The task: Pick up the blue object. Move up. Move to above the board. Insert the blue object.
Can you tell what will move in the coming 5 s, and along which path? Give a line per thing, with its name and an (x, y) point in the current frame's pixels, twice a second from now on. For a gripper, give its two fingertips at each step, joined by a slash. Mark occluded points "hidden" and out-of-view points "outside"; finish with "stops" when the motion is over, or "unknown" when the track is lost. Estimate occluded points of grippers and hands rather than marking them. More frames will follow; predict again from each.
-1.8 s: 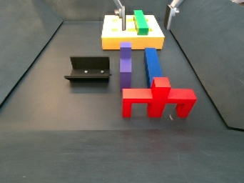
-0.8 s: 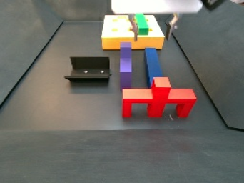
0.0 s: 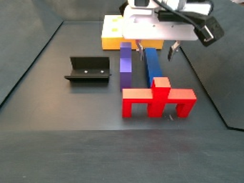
gripper: (141, 58)/(168, 59) (143, 66)/(170, 66) (143, 65)/(170, 66) (143, 65)/(170, 66) (145, 60)/(172, 60) (146, 61)/(173, 61) (144, 62)/(171, 63) (143, 63)/(169, 64) (141, 58)/(167, 60) (138, 57)/(163, 60) (139, 59)/(164, 61)

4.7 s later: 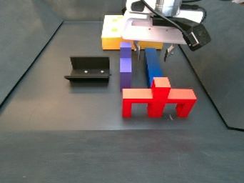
blue bar: (153, 68) (153, 68) (154, 68) (153, 69) (154, 69) (156, 65) (167, 40) (182, 5) hidden hidden hidden
gripper: (138, 58)/(164, 60) (139, 59)/(164, 61) (146, 62)/(158, 62) (146, 62)/(157, 63) (146, 63)/(158, 64) (146, 62)/(157, 62) (148, 44)/(161, 44) outside outside outside outside

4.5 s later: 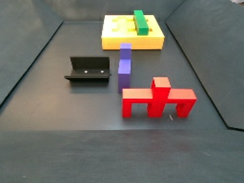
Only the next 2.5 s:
blue bar: hidden hidden hidden hidden (125, 9) (124, 15)
gripper: outside outside outside outside outside (116, 10)/(125, 10)

